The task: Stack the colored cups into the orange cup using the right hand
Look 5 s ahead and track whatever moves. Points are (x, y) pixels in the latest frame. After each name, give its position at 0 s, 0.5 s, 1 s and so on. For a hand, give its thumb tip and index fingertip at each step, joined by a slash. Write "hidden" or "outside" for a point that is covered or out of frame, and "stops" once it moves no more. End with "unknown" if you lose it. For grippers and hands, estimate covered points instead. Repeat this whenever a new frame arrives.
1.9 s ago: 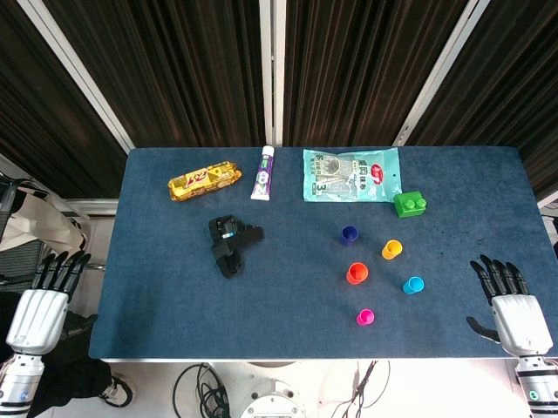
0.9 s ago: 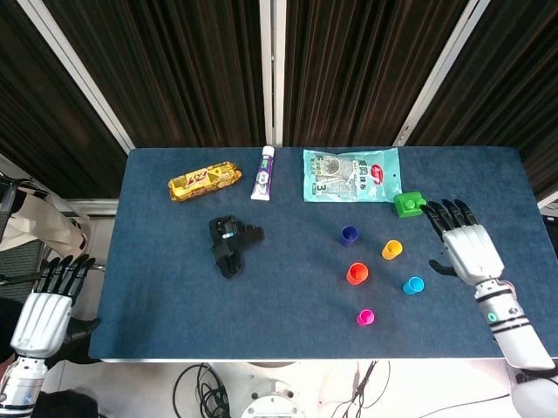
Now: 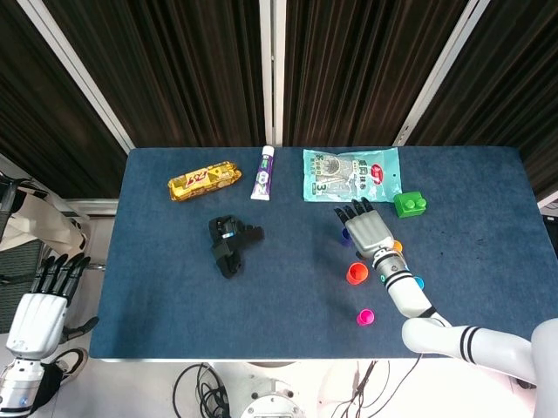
dark purple cup: (349, 235) (349, 235) (349, 235) (348, 230) (361, 254) (363, 267) (360, 271) stops
right robot hand: (357, 253)/(335, 209) (352, 249)/(335, 212) (351, 246)/(340, 217) (351, 239)/(342, 213) (366, 265)/(355, 239) (368, 276)/(358, 251) (366, 280)/(354, 252) (376, 271)/(358, 233) (399, 249)/(388, 210) (396, 253)/(385, 214) (398, 262)/(385, 226)

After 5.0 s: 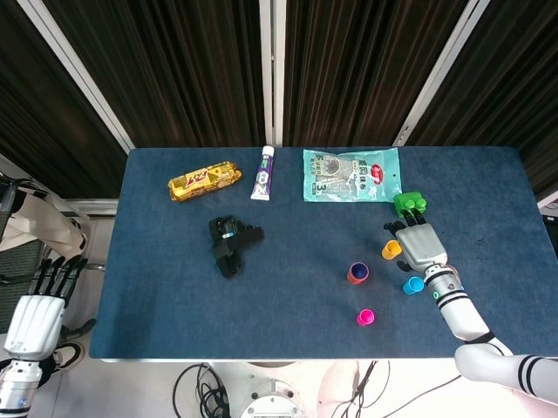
yellow cup: (391, 250) (391, 250) (389, 248) (371, 260) (364, 273) stops
light blue cup: (413, 286) (413, 286) (413, 286) (413, 286) hidden hidden (413, 286) (413, 286) (413, 286) (410, 286) (386, 277)
right robot hand: (398, 262)/(385, 226) (394, 259)/(388, 234) (391, 256)/(386, 233) (375, 269)/(367, 245) (369, 280)/(359, 257) (378, 283)/(357, 236) (421, 303)/(401, 257) (418, 304)/(403, 266) (415, 299)/(407, 273) (411, 294)/(405, 273) (387, 286)/(381, 264)

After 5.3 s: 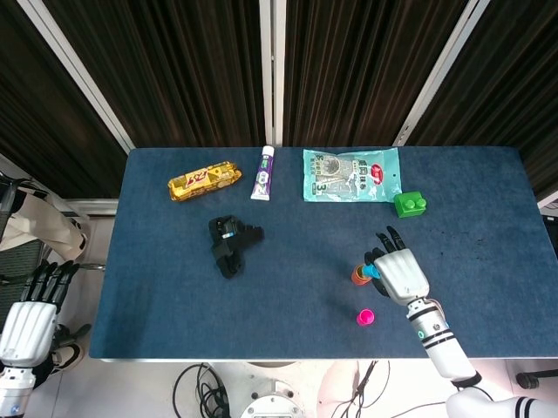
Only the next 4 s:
pink cup: (365, 317) (365, 317) (365, 317) (365, 317) (365, 317) (364, 312) (364, 296) (366, 273) (367, 274)
right robot hand: (373, 280)/(366, 259) (368, 285)/(351, 247) (369, 315)/(345, 278) (369, 334)/(346, 303) (367, 328)/(352, 303) (365, 320)/(354, 300) (364, 305)/(357, 283) (365, 281)/(359, 260) (367, 283)/(359, 261)

